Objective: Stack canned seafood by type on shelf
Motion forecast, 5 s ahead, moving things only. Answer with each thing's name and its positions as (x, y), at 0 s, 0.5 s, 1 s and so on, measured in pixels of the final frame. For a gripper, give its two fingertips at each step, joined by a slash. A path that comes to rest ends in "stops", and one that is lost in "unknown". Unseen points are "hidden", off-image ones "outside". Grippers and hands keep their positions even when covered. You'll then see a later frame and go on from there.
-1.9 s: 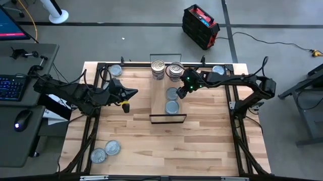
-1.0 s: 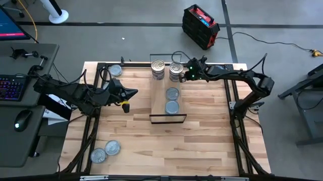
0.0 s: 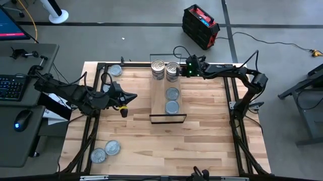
blue-label tuna can: (110, 88) (110, 88) (110, 88) (110, 88) hidden (129, 107) (130, 126) (140, 143) (162, 149) (172, 147) (171, 147)
robot's left gripper: (137, 95)/(137, 95) (143, 111)/(143, 111) (124, 91)/(124, 91) (115, 84)/(115, 84) (111, 89)/(111, 89) (127, 105)/(127, 105) (129, 131)/(129, 131) (136, 145)/(136, 145) (160, 150)/(160, 150) (170, 147)/(170, 147) (166, 144)/(166, 144)
robot's right gripper: (180, 72)/(180, 72) (188, 66)/(188, 66) (192, 72)/(192, 72) (191, 79)/(191, 79) (190, 81)/(190, 81) (187, 90)/(187, 90) (184, 109)/(184, 109) (176, 137)/(176, 137) (186, 153)/(186, 153) (191, 148)/(191, 148) (185, 145)/(185, 145)

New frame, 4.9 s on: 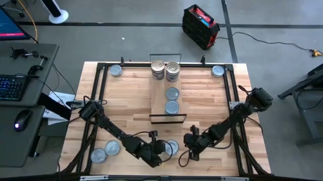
blue-label tuna can: (171, 147) (171, 148) (169, 147) (166, 144) (163, 141) (160, 138) (159, 137) hidden hidden (200, 98) (193, 96)
robot's left gripper: (165, 146)/(165, 146) (166, 147)/(166, 147) (163, 146)/(163, 146) (161, 146)/(161, 146) (151, 144)/(151, 144) (148, 139)/(148, 139) (135, 138)/(135, 138) (129, 136)/(129, 136) (128, 130)/(128, 130) (128, 127)/(128, 127) (133, 114)/(133, 114)
robot's right gripper: (185, 146)/(185, 146) (181, 147)/(181, 147) (175, 151)/(175, 151) (170, 149)/(170, 149) (168, 150)/(168, 150) (164, 150)/(165, 141) (159, 145)/(163, 133) (159, 143)/(162, 135) (187, 147)/(188, 143) (205, 113)/(208, 112) (188, 89)/(189, 89)

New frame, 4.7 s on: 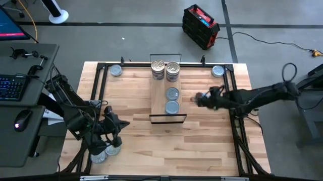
blue-label tuna can: (200, 98) (189, 95) (177, 91) (172, 90) stops
robot's left gripper: (130, 123)/(130, 123) (135, 111)/(135, 111) (139, 99)/(139, 99) (139, 100)/(139, 100) (139, 102)/(139, 102) (139, 102)/(139, 102) (138, 102)/(138, 102) (138, 102)/(138, 102) (138, 102)/(138, 102) (138, 104)/(138, 104) (142, 101)/(142, 101)
robot's right gripper: (200, 100)/(203, 100) (186, 88)/(187, 88) (175, 90)/(176, 90) (171, 90)/(173, 91) (171, 90)/(173, 92) (170, 90)/(174, 93) (170, 90)/(175, 93) (169, 89)/(176, 90) (171, 92)/(179, 92) (175, 92)/(184, 89) (186, 97)/(193, 92)

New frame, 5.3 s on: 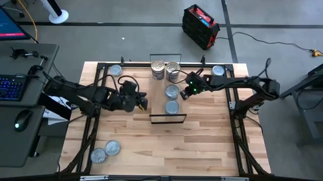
green-label flat can: (113, 148) (113, 148) (113, 148) (113, 148) (120, 148) (139, 147) (157, 147) (166, 146) (166, 146) (164, 146) (162, 146)
robot's left gripper: (146, 94)/(146, 94) (147, 99)/(147, 99) (142, 99)/(142, 99) (125, 107)/(125, 107) (117, 143)/(117, 143) (114, 147)/(114, 147) (150, 148)/(150, 148) (164, 146)/(164, 146) (160, 148)/(160, 148) (160, 149)/(160, 149) (159, 150)/(159, 150)
robot's right gripper: (184, 91)/(185, 91) (181, 93)/(181, 93) (177, 91)/(177, 91) (181, 88)/(181, 88) (184, 123)/(184, 123) (187, 143)/(187, 143) (186, 149)/(186, 149) (178, 149)/(178, 149) (175, 146)/(175, 146) (173, 142)/(173, 142) (166, 144)/(166, 144)

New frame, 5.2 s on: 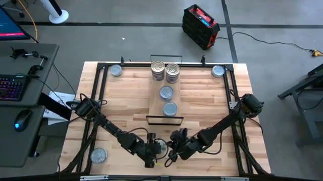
green-label flat can: (161, 146) (159, 145) (157, 144) (159, 142) (159, 141) (159, 142) hidden (203, 137) (191, 112) (177, 105) (171, 106)
robot's left gripper: (160, 152)/(160, 152) (165, 155)/(165, 155) (157, 155)/(157, 155) (139, 138)/(139, 138) (147, 132)/(147, 132) (151, 136)/(151, 136) (148, 135)/(148, 135) (139, 126)/(139, 126) (136, 115)/(136, 115) (138, 108)/(138, 108) (139, 106)/(139, 106)
robot's right gripper: (166, 144)/(166, 144) (171, 143)/(171, 143) (173, 149)/(173, 149) (160, 149)/(161, 144) (156, 145)/(160, 138) (158, 148)/(163, 141) (162, 143)/(164, 140) (199, 147)/(202, 145) (194, 109)/(197, 109) (177, 105)/(179, 105) (171, 107)/(173, 107)

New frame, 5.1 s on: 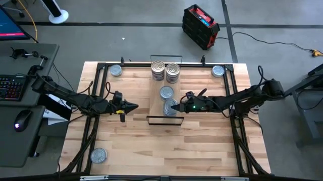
robot's right gripper: (171, 107)/(173, 107) (169, 106)/(173, 106) (170, 106)/(174, 106) (170, 108)/(176, 106) (171, 108)/(177, 106) (174, 108)/(180, 103) (188, 107)/(192, 101) (180, 111)/(180, 111) (184, 113)/(184, 113) (179, 103)/(179, 103) (175, 108)/(175, 108)

